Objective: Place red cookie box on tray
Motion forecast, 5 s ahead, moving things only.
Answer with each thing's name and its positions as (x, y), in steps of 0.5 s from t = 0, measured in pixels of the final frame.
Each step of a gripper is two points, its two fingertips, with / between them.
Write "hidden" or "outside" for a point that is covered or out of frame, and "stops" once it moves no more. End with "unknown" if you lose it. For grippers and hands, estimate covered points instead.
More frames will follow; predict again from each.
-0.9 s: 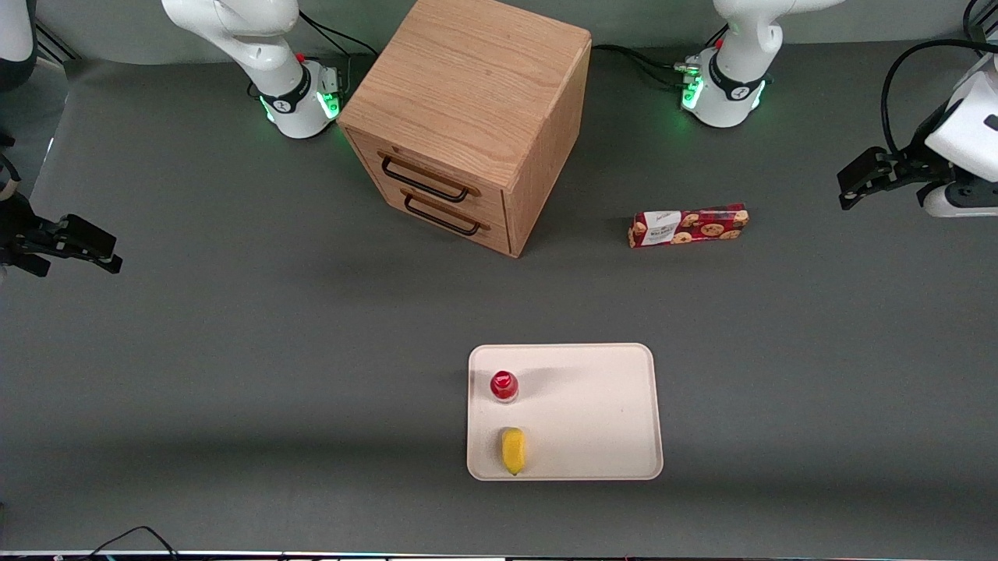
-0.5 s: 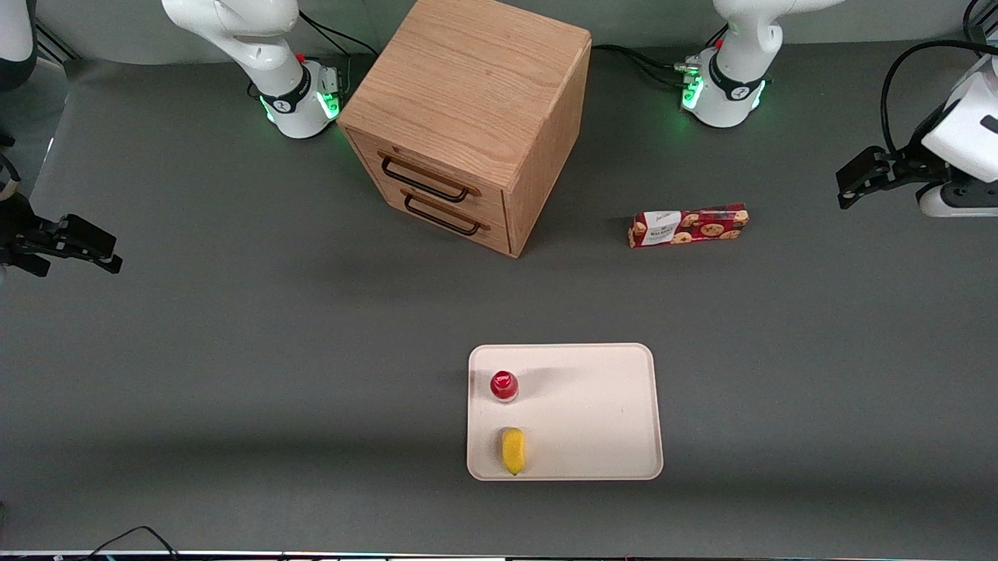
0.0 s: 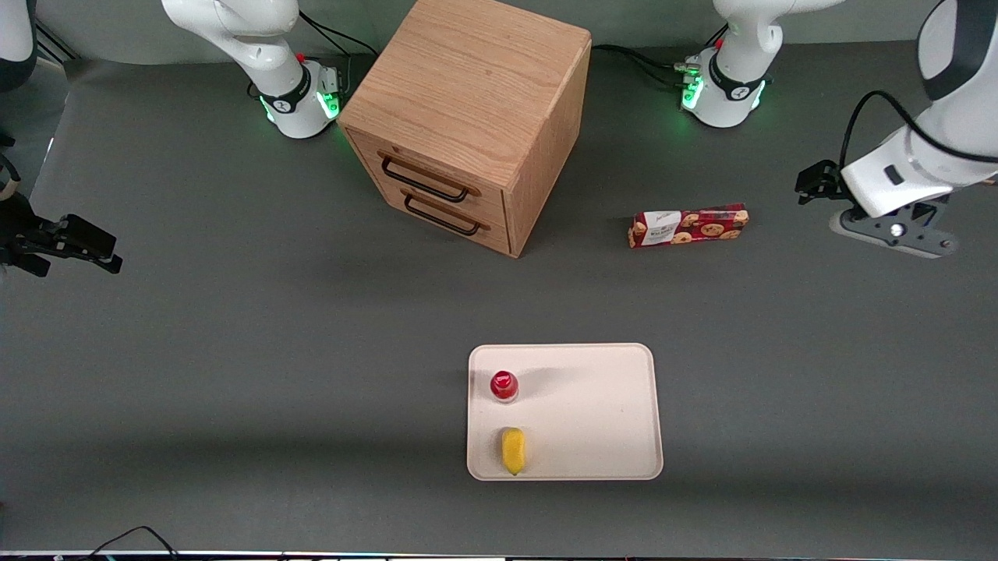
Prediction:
red cookie box: (688, 226) (688, 226) (688, 226) (688, 226) (688, 226) (688, 226) (688, 225) (689, 225) (690, 246) (683, 282) (673, 362)
gripper: (802, 199)/(863, 216) (741, 198)/(784, 229) (712, 188)/(734, 228) (683, 188)/(698, 225) (669, 192)/(682, 229) (675, 192)/(685, 228) (678, 207)/(683, 225) (685, 222)/(686, 224) (695, 235)/(696, 237) (689, 264)/(691, 265) (673, 362)/(676, 363)

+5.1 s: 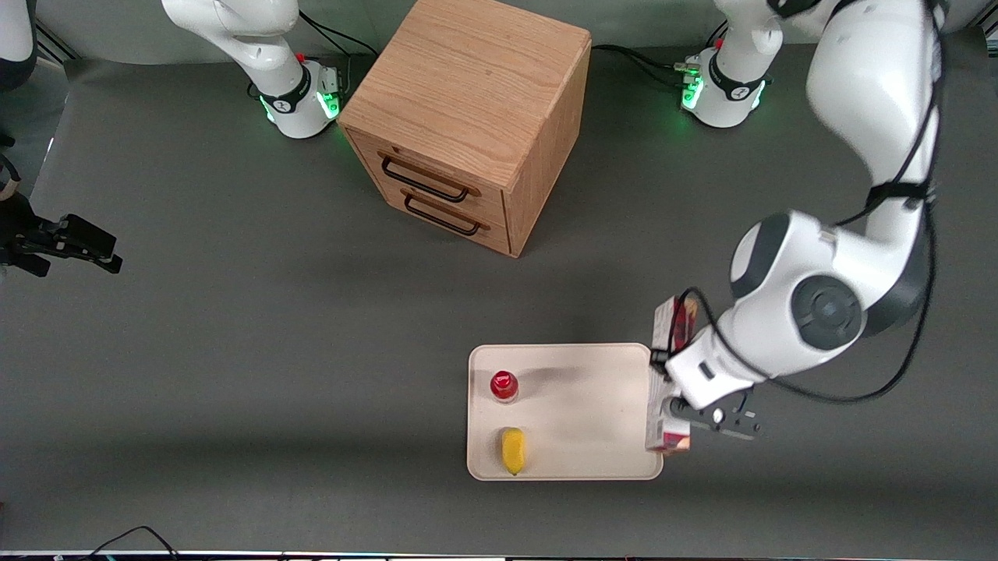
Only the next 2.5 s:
red cookie box: (672, 374) (658, 411) (644, 407) stops
gripper: (667, 378)/(670, 378) (646, 414)/(648, 414) (638, 409)/(643, 410) (625, 420)/(664, 425) (719, 391)/(775, 391) (825, 294)/(890, 296)

